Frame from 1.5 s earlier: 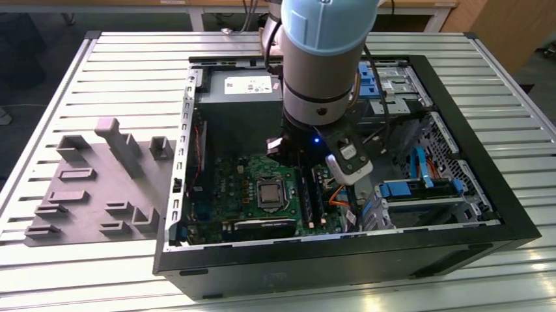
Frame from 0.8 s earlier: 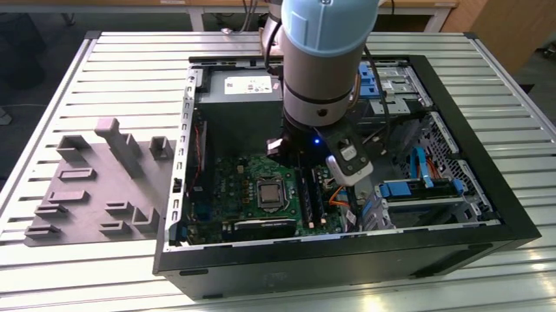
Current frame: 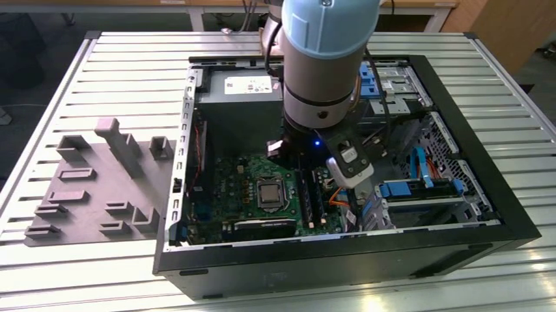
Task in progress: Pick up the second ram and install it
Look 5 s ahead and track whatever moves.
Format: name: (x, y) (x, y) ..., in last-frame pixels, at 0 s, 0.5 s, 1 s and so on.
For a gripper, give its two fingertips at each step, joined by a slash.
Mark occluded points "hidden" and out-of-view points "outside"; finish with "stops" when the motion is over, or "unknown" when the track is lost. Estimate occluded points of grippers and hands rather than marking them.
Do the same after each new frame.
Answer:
gripper: (306, 175)/(306, 175) (307, 177)/(306, 177) (307, 178)/(306, 178) (307, 179)/(307, 179) (307, 180)/(307, 180) (307, 181)/(307, 181) (308, 182)/(307, 182) (308, 184)/(308, 184) (308, 185)/(308, 185) stops

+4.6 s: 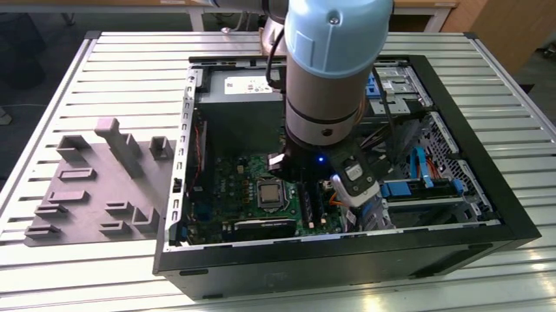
gripper: (308, 187)/(308, 187) (309, 189)/(308, 189) (309, 192)/(309, 192) (309, 193)/(309, 193) (310, 194)/(309, 194) (310, 196)/(310, 196) (310, 198)/(310, 198) stops

